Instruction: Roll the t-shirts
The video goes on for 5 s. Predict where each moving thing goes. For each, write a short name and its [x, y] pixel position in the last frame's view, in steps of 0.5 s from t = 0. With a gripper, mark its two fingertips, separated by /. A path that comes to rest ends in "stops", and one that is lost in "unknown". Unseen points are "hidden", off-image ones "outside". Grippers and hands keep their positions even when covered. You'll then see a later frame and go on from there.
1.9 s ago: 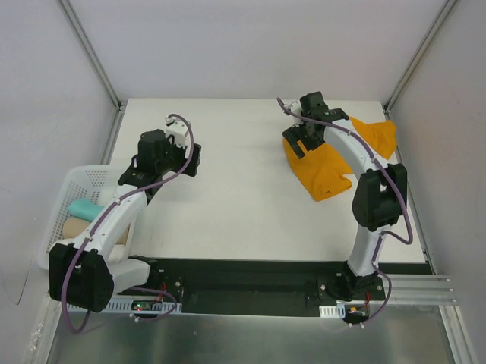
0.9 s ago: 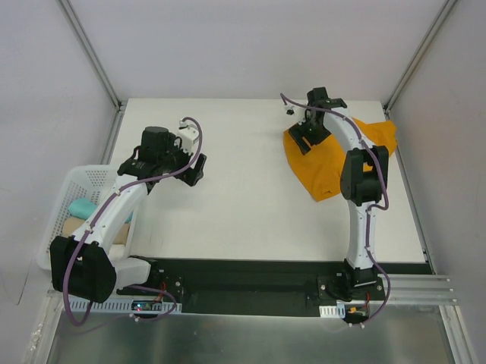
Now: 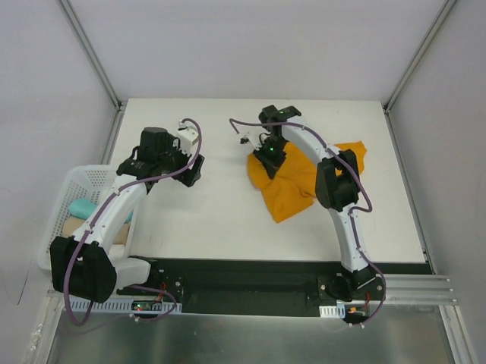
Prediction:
orange t-shirt: [302, 173] [297, 164] [296, 163] [294, 163] [278, 157] [293, 162] [307, 175] [309, 178] [309, 180] [304, 179] [284, 117]
robot's left gripper: [180, 161]/[199, 175] [177, 163]/[198, 177] [166, 164]/[187, 183] [175, 177]/[195, 193] [181, 172]/[200, 186] [186, 152]/[206, 165] [192, 154]/[210, 169] [192, 153]/[210, 168] [254, 177]/[269, 188] [278, 194]/[278, 195] [247, 94]/[247, 95]
robot's right gripper: [272, 177]/[272, 177] [291, 131]/[293, 131] [306, 137]/[318, 128] [297, 149]/[308, 139] [285, 156]/[285, 156] [307, 119]/[309, 119] [310, 146]/[326, 141] [307, 154]/[319, 147] [322, 163]/[323, 163] [326, 167]/[327, 167] [338, 107]/[339, 107]

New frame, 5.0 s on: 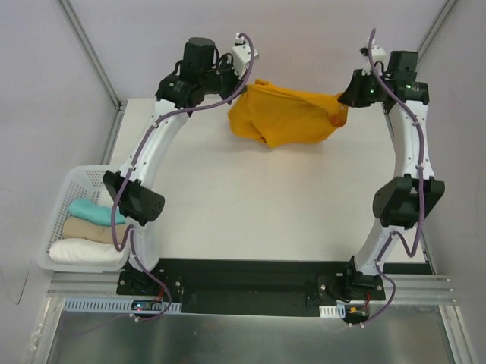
orange t-shirt: [285, 115] [279, 159] [277, 174] stops
robot's left gripper: [246, 88]/[247, 89] [231, 165]/[234, 176] [208, 183]/[219, 204] [188, 176]/[207, 190] [184, 175]/[204, 187] [184, 176]/[204, 188] [183, 175]/[203, 185] [184, 170]/[204, 180] [187, 157]/[205, 167] [208, 143]/[219, 151] [219, 154]/[228, 161]
robot's right gripper: [340, 101]/[341, 101] [339, 156]/[341, 155] [333, 173]/[341, 169] [297, 180]/[301, 176] [278, 190]/[282, 184] [281, 188]/[284, 183] [281, 188]/[283, 185] [284, 184]/[284, 184] [288, 171]/[288, 171] [312, 170]/[312, 170] [311, 172]/[311, 172]

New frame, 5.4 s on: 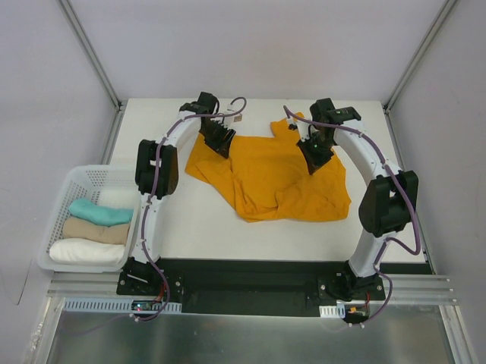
orange t-shirt: [276, 172] [276, 172] [276, 172] [278, 167] [279, 157] [289, 132] [281, 138] [283, 198] [279, 212] [272, 212] [271, 195]
robot's left gripper: [222, 152]/[228, 157] [222, 155]/[226, 158] [223, 156]/[225, 157] [219, 146]/[220, 146] [193, 121]/[194, 122] [175, 83]/[176, 84] [129, 92]/[130, 92] [82, 115]/[84, 116] [154, 122]/[155, 123] [187, 136]/[188, 136] [190, 122]/[191, 123]
robot's right gripper: [311, 173]/[311, 173] [310, 173]/[310, 173] [309, 172]/[309, 172] [317, 163]/[317, 163] [344, 124]/[344, 124] [374, 91]/[374, 91] [428, 93]/[428, 93] outside [414, 103]/[414, 103] [344, 123]/[344, 123] [338, 108]/[338, 108]

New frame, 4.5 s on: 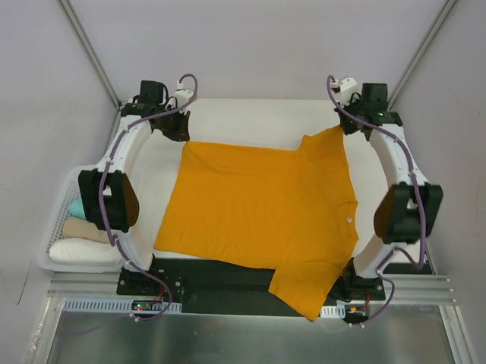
orange t-shirt: [271, 212] [271, 194] [272, 182] [272, 180] [272, 183] [273, 186] [273, 188] [274, 191] stops
robot's left gripper: [188, 137]/[189, 138] [190, 122]/[191, 122] [191, 120]/[192, 120] [192, 123]/[193, 124] [190, 127]/[190, 127] [189, 127]/[190, 128] [188, 134]/[189, 134] [187, 147]/[188, 147] [179, 146]/[188, 155] [188, 146]/[189, 146] [190, 146]/[191, 146]
robot's right gripper: [342, 124]/[342, 124] [338, 107]/[338, 107] [331, 101]/[331, 101] [339, 114]/[339, 114] [341, 132]/[341, 132] [346, 135]/[346, 135] [347, 150]/[347, 150] [342, 169]/[342, 169] [339, 173]/[346, 168] [340, 156]/[340, 156] [341, 149]/[343, 147]

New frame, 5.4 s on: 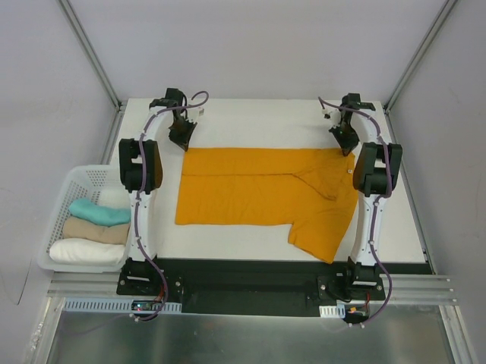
orange t-shirt: [274, 193] [276, 188] [276, 187] [276, 187] [276, 187] [276, 187] [276, 187] [276, 187] [276, 187] [279, 186] [280, 181]
robot's left gripper: [186, 149]/[187, 149] [184, 138]/[186, 138] [172, 110]/[187, 116] [173, 131]/[188, 137] [171, 129]/[187, 135] [171, 130]/[187, 136] [173, 130]/[188, 136] [185, 142]/[188, 143] [187, 147]/[187, 147] [195, 140]/[195, 141] [195, 139]/[195, 139]
robot's right gripper: [346, 155]/[347, 154] [349, 152]/[354, 150] [328, 150]/[339, 143] [313, 167]/[322, 160] [312, 167]/[316, 164] [304, 175]/[304, 175] [303, 171]/[308, 168] [340, 163]/[341, 163] [350, 149]/[350, 149] [352, 149]/[352, 149] [354, 144]/[354, 144]

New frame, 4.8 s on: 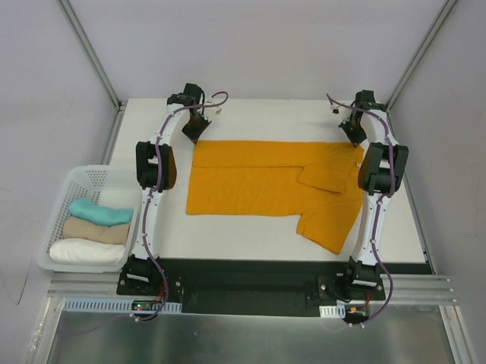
orange t-shirt: [282, 184] [277, 175] [277, 174] [277, 174] [277, 174] [277, 174] [277, 174] [277, 174] [279, 179] stops
robot's left gripper: [195, 142]/[195, 143] [195, 131]/[195, 132] [185, 99]/[199, 112] [185, 153]/[204, 165] [170, 177]/[192, 183] [164, 177]/[185, 181] [163, 177]/[185, 182] [168, 196]/[188, 197] [175, 197]/[188, 197] [181, 199]/[189, 200] [185, 202]/[186, 202]
robot's right gripper: [356, 145]/[356, 145] [350, 138]/[350, 138] [346, 128]/[363, 118] [333, 199]/[340, 186] [336, 240]/[333, 229] [331, 247]/[329, 241] [330, 243]/[328, 238] [331, 236]/[331, 236] [333, 245]/[333, 245] [333, 245]/[333, 245] [335, 240]/[335, 240]

